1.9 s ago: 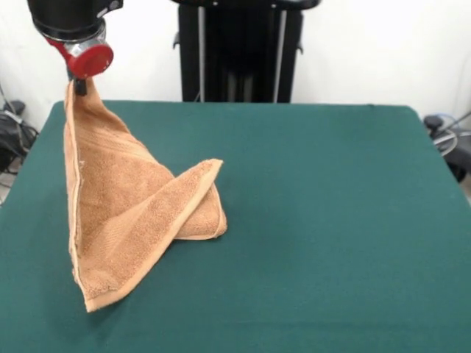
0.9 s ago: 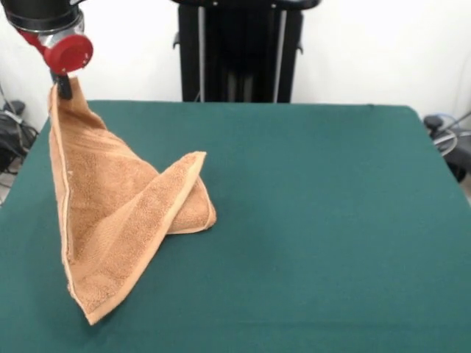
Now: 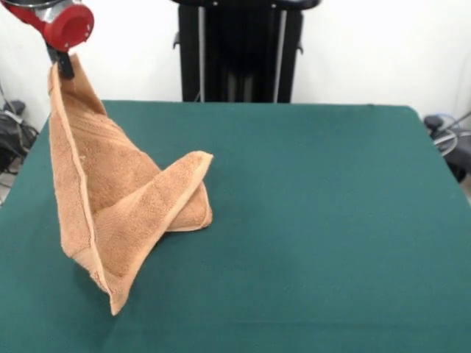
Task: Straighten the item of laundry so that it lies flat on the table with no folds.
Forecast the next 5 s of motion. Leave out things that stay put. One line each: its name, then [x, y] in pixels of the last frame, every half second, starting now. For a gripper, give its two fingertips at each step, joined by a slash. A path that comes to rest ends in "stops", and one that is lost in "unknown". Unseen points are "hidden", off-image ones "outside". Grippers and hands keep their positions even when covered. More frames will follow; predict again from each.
orange towel: [113, 187] [81, 175] [76, 196] [68, 194] [63, 194] [58, 200] [46, 203] [19, 229] [12, 229] [15, 247] [62, 204]
red and black gripper: [59, 73]/[69, 79] [35, 52]/[46, 58] [18, 33]/[30, 39] [6, 20]/[18, 26] [3, 18]/[15, 24] [0, 26]/[9, 32] outside outside outside outside [2, 21]/[17, 28]

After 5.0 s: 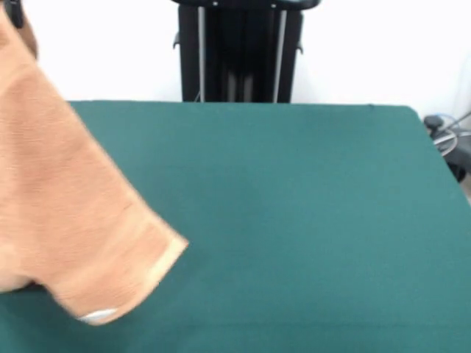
orange towel: [62, 204] [124, 217] [167, 238] [158, 251] [148, 261] [137, 271] [124, 280] [120, 291] [123, 294] [131, 294] [135, 286]
red and black gripper: [2, 21]/[17, 28] [111, 51]/[130, 59] [165, 92]/[185, 101] [145, 107]/[165, 116] [114, 122]/[133, 130] [80, 159]/[98, 169] [41, 191]/[60, 204] [40, 239]/[59, 254] [45, 241]/[64, 256] [72, 220]/[92, 232] [82, 194]/[102, 202]

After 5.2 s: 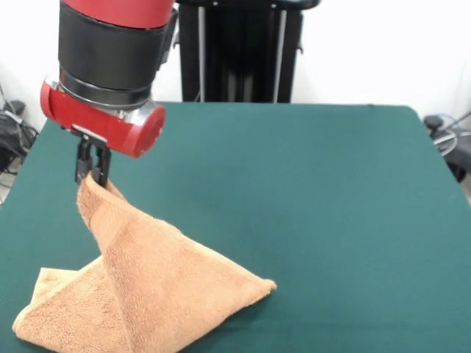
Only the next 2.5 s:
orange towel: [135, 282] [130, 263] [138, 243] [131, 229] [122, 210] [120, 199]
red and black gripper: [80, 183]/[99, 190] [57, 153]/[74, 160] [86, 121]/[102, 126] [101, 93]/[116, 99] [96, 65]/[110, 70] [91, 52]/[105, 58]

